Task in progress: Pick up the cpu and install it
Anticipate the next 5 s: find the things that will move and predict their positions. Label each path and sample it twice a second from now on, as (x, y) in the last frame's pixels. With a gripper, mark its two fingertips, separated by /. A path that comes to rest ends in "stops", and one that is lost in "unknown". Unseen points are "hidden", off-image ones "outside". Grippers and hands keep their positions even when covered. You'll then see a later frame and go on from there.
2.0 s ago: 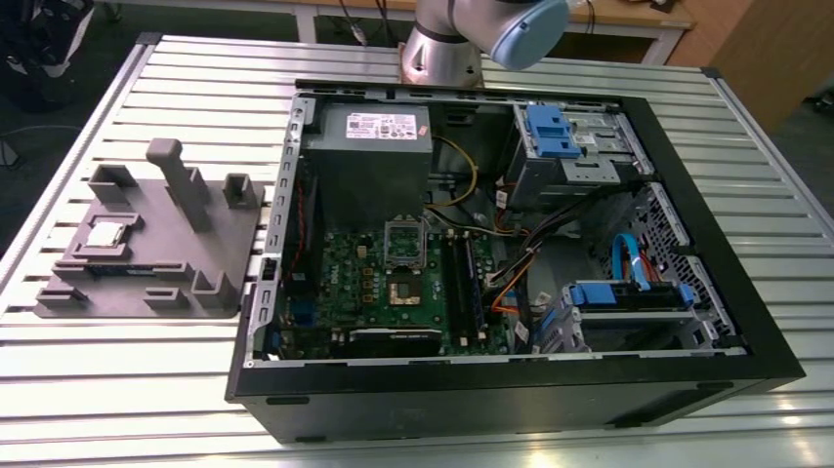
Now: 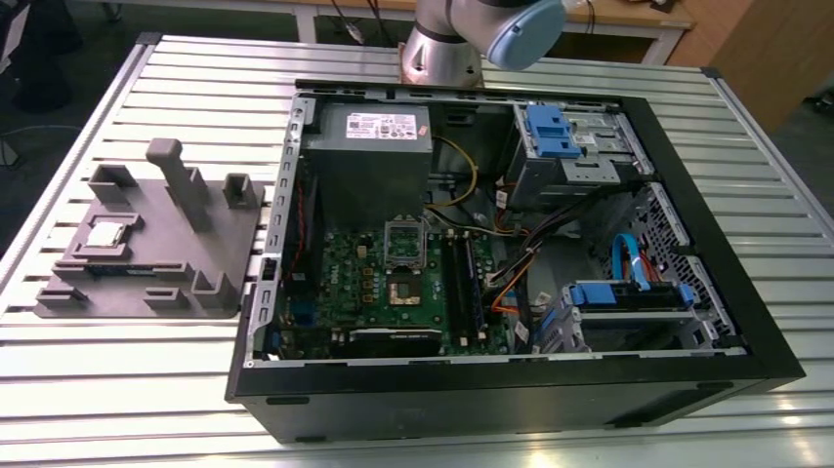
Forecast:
gripper: (15, 103)/(14, 103) (14, 103)/(14, 103) (14, 103)/(14, 103) (18, 104)/(11, 103) (31, 104)/outside (40, 103)/outside (43, 103)/outside (44, 106)/outside (53, 120)/outside stops

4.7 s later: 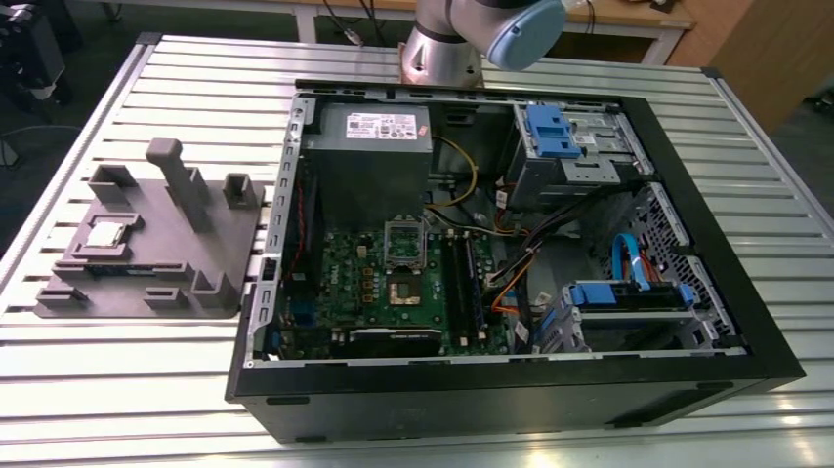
gripper: (56, 124)/outside (56, 124)/outside (65, 136)/(4, 134) (68, 140)/(8, 138) (69, 141)/(9, 139) (69, 141)/(9, 139) (70, 143)/(10, 141) (73, 148)/(14, 146) (78, 150)/(20, 149) (81, 152)/(22, 153) (85, 157)/(26, 159)

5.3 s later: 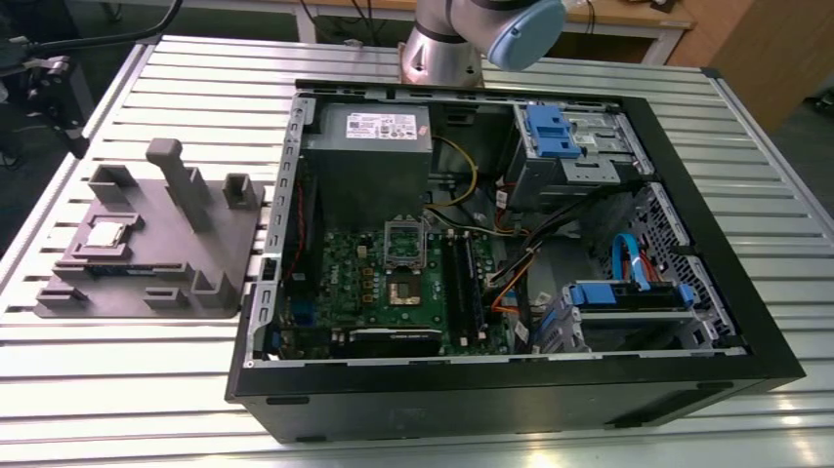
gripper: (86, 159)/(27, 161) (87, 161)/(29, 162) (88, 161)/(29, 163) (88, 162)/(30, 164) (89, 163)/(31, 165) (89, 164)/(32, 165) (90, 165)/(33, 166) (91, 166)/(34, 168) (95, 171)/(39, 173) stops

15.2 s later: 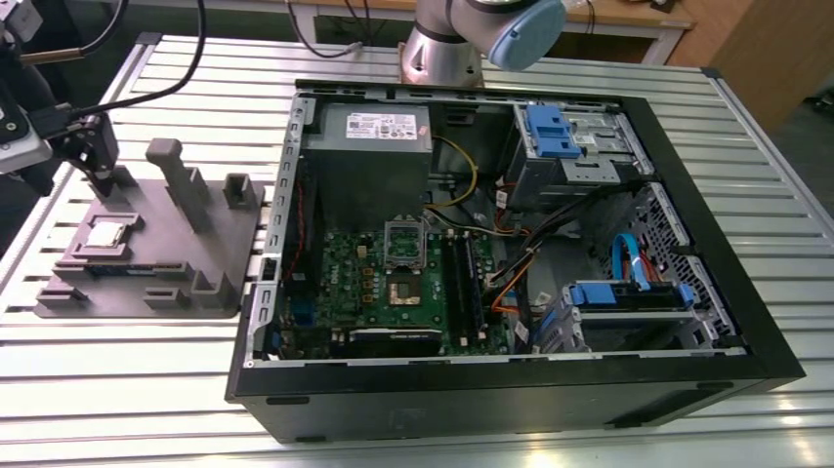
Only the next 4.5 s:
gripper: (112, 196)/(59, 198) (116, 201)/(64, 203) (118, 208)/(67, 210) (120, 211)/(70, 213) (124, 216)/(74, 218) (127, 222)/(77, 224) (130, 227)/(81, 229) (133, 232)/(85, 234) stops

